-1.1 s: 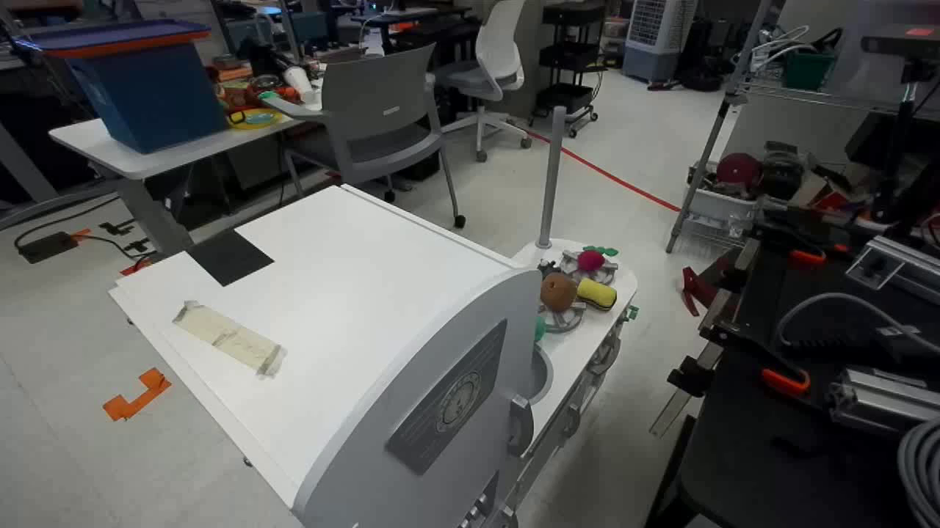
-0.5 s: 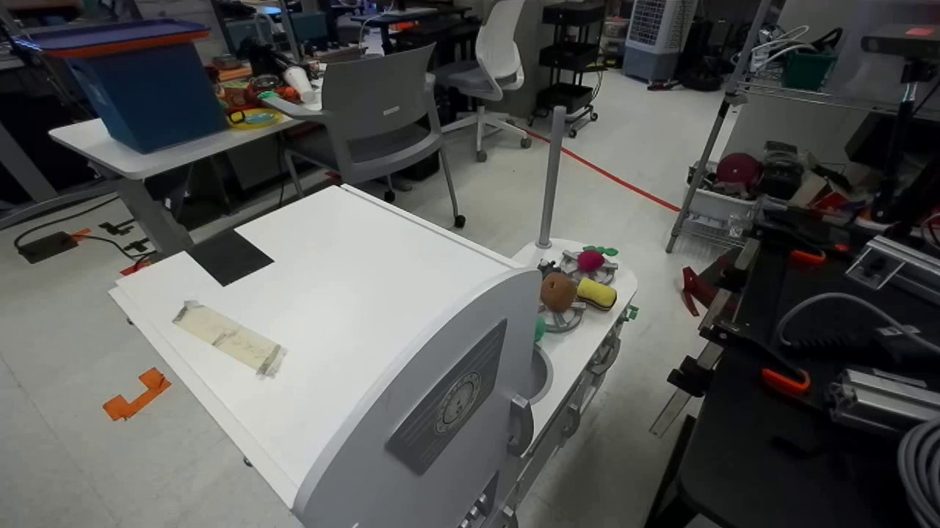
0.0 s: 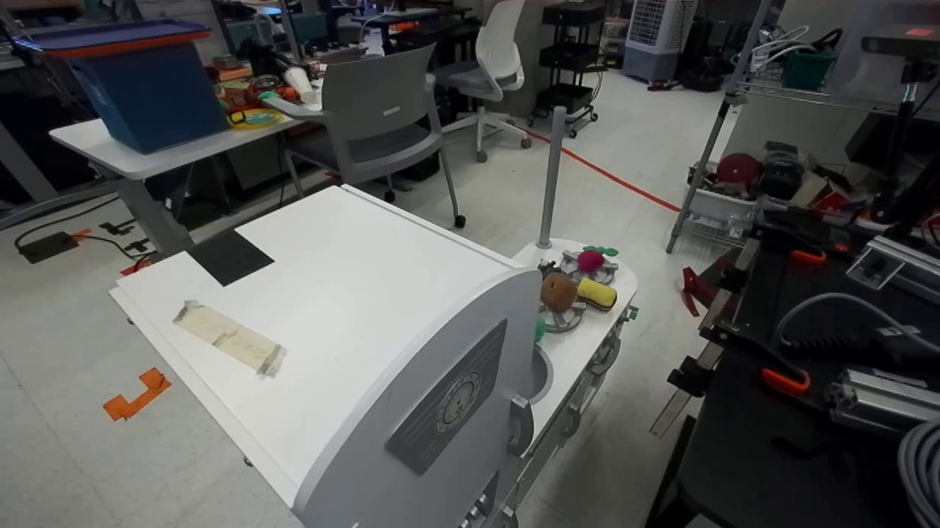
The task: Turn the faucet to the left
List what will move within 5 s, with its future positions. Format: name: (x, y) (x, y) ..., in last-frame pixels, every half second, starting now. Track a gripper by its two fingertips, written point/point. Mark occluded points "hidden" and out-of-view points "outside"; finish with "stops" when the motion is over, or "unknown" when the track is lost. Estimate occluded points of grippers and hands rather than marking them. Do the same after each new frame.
gripper: outside (707, 67)/(684, 99) (635, 167)/(619, 201) (573, 229)/(566, 261) (525, 255)/(527, 287) (502, 259)/(509, 290) (495, 276)/(503, 302) (488, 289)/(491, 298) (490, 291)/(493, 299) (510, 324)/(513, 333) (508, 374)/(510, 385)

